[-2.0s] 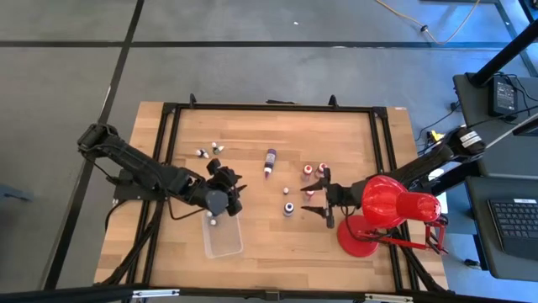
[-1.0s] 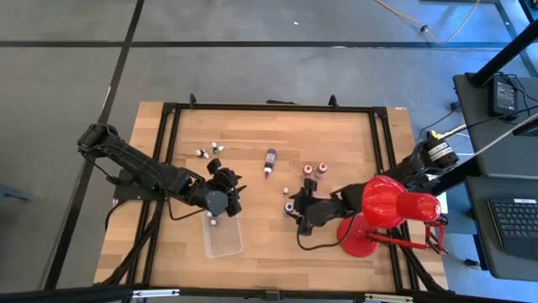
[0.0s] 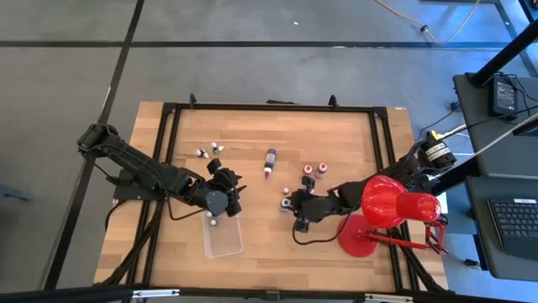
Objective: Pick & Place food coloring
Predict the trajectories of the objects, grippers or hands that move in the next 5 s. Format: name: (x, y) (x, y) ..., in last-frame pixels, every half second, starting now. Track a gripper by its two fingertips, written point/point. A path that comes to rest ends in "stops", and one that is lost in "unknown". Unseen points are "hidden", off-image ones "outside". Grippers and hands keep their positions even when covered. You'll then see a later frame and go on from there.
purple food coloring bottle: (285, 205) (271, 206) (263, 209) (258, 213) (253, 218) stops
robot's left gripper: (242, 177)/(246, 186) (242, 177)/(246, 186) (242, 177)/(246, 186) (242, 177)/(246, 186) (242, 177)/(246, 186) (242, 177)/(246, 186) (242, 177)/(246, 186) (243, 180)/(246, 189) (246, 184)/(249, 193) (250, 186)/(254, 201) (261, 207)/(259, 223)
robot's right gripper: (284, 207)/(286, 200) (271, 207)/(272, 200) (262, 210)/(262, 203) (252, 219)/(252, 212) (252, 220)/(252, 213) (254, 222)/(253, 212) (255, 221)/(255, 209) (282, 224)/(280, 212) (301, 219)/(298, 206) (311, 214)/(308, 201) (311, 214)/(308, 201)

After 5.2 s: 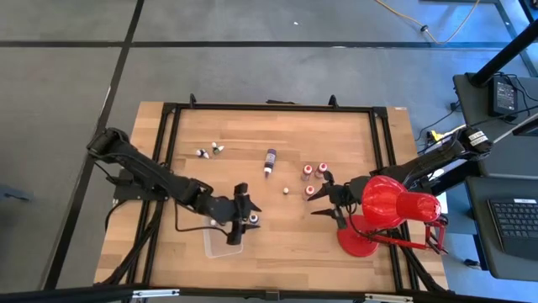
robot's left gripper: (262, 211)/(260, 226) (259, 210)/(259, 224) (256, 211)/(256, 224) (255, 211)/(255, 225) (256, 214)/(256, 222) (257, 213)/(257, 220) (254, 216)/(254, 223) (239, 221)/(240, 229) (231, 232)/(234, 240) (237, 237)/(240, 244) (238, 237)/(241, 245)

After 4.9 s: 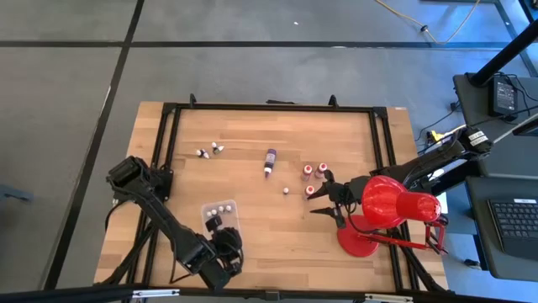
robot's left gripper: (238, 237)/(241, 244) (239, 238)/(242, 246) (240, 236)/(243, 244) (239, 236)/(243, 245) (239, 234)/(242, 244) (227, 192)/(231, 200) (213, 154)/(220, 160) (200, 147)/(208, 151) (196, 149)/(203, 152) stops

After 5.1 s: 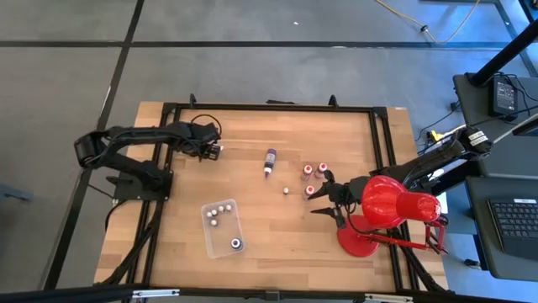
robot's left gripper: (196, 151)/(204, 153) (197, 151)/(204, 154) (194, 153)/(200, 155) (195, 153)/(199, 154) (196, 153)/(199, 154) (209, 157)/(211, 159) (218, 188)/(219, 190) (217, 215)/(218, 218) (218, 220)/(219, 223) stops

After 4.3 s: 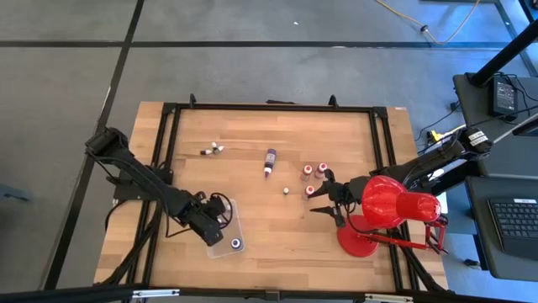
robot's left gripper: (218, 220)/(219, 222) (218, 219)/(219, 223) (218, 219)/(219, 223) (219, 219)/(220, 223) (231, 198)/(233, 204) (233, 170)/(240, 181) (213, 148)/(224, 154) (209, 135)/(219, 139) (209, 141)/(218, 144) stops

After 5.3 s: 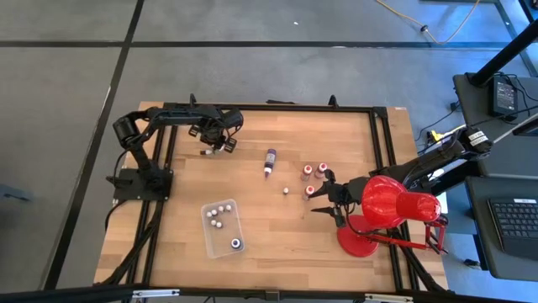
robot's left gripper: (211, 144)/(215, 145) (211, 144)/(214, 146) (219, 178)/(221, 181) (221, 212)/(222, 215) (222, 215)/(223, 218) (225, 215)/(227, 219) (225, 213)/(227, 217) (224, 214)/(227, 218) stops

